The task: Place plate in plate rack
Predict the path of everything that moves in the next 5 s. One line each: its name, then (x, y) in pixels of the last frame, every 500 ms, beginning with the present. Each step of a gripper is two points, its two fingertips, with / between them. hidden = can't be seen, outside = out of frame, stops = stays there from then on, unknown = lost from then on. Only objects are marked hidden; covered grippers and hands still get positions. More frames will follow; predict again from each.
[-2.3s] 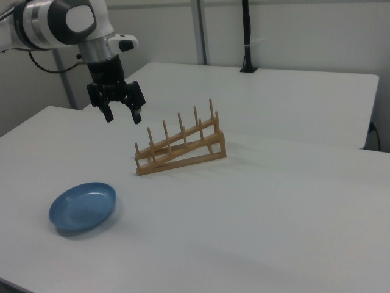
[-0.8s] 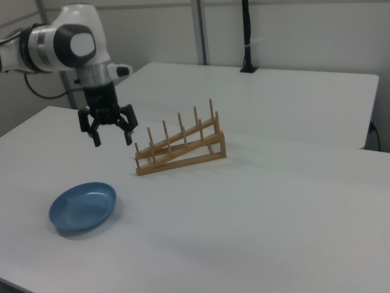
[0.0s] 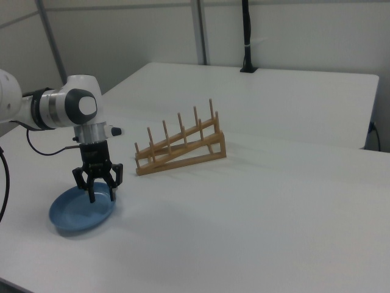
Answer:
blue plate: (83, 207) (83, 207) (84, 207) (89, 202) (94, 197) (94, 197) (94, 198) (94, 198) (96, 198) (98, 195) (101, 194)
gripper: (112, 199)/(92, 201) (113, 203)/(100, 204) (117, 209)/(107, 210) (119, 199)/(115, 200) (119, 149)/(119, 149) (123, 147)/(118, 147) (127, 188)/(110, 188) (126, 198)/(113, 199) (126, 205)/(118, 205) (125, 198)/(121, 198) (123, 157)/(123, 157)

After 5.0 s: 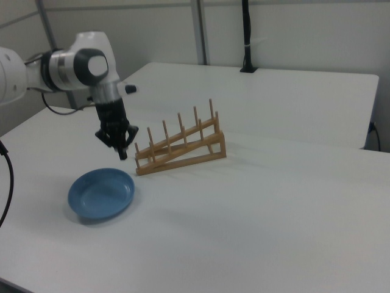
blue plate: (101, 193) (101, 194) (101, 194) (101, 194) (100, 193) (99, 193) (100, 167) (116, 129) (146, 94) (164, 88) (175, 91)
gripper: (123, 160)/(123, 160) (125, 160)/(122, 160) (140, 178)/(120, 178) (140, 196)/(121, 194) (129, 202)/(124, 201) (126, 200)/(125, 200) (125, 160)/(124, 160) (133, 118)/(132, 118) (161, 84)/(160, 84) (177, 76)/(176, 77) (184, 83)/(183, 84)

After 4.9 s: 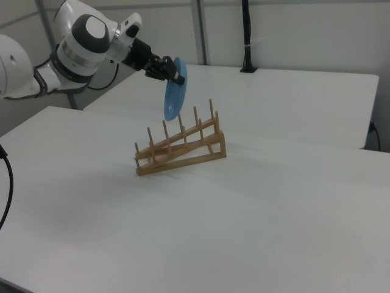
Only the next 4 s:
blue plate: (175, 89) (175, 98) (175, 106) (176, 114) (177, 122) stops
gripper: (182, 82)/(181, 82) (184, 90)/(183, 91) (180, 97)/(179, 98) (180, 100)/(178, 101) (178, 94)/(166, 102) (170, 91)/(155, 95) (152, 100)/(134, 98) (142, 113)/(118, 109) (143, 121)/(117, 117)

